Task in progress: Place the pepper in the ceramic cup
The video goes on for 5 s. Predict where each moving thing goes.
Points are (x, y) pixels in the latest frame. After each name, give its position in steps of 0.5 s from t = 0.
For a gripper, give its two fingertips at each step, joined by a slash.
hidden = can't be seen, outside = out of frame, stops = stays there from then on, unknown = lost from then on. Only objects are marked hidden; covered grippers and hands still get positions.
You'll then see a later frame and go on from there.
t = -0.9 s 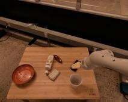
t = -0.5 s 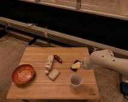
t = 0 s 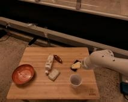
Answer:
robot's right gripper: (72, 67)/(85, 68) (72, 67)/(85, 68) (71, 68)/(85, 68) (71, 68)/(85, 68) (67, 65)/(79, 64) (62, 62)/(73, 58) (58, 60)/(69, 56) (55, 61)/(65, 56) (54, 62)/(63, 57) (53, 63)/(62, 57) (52, 63)/(60, 57)

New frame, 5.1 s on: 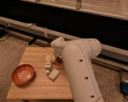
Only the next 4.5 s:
dark red pepper: (58, 59) (58, 59) (60, 57) (64, 57) (69, 60) (72, 65) (74, 70) (77, 72) (76, 76) (76, 79)
robot's right gripper: (52, 62)/(60, 56) (53, 61)/(58, 58) (57, 58)/(57, 58) (61, 56)/(62, 56) (68, 59)/(68, 59) (69, 64)/(69, 64) (71, 69)/(74, 68) (69, 70)/(79, 69) (70, 70)/(81, 69) (69, 69)/(80, 68)

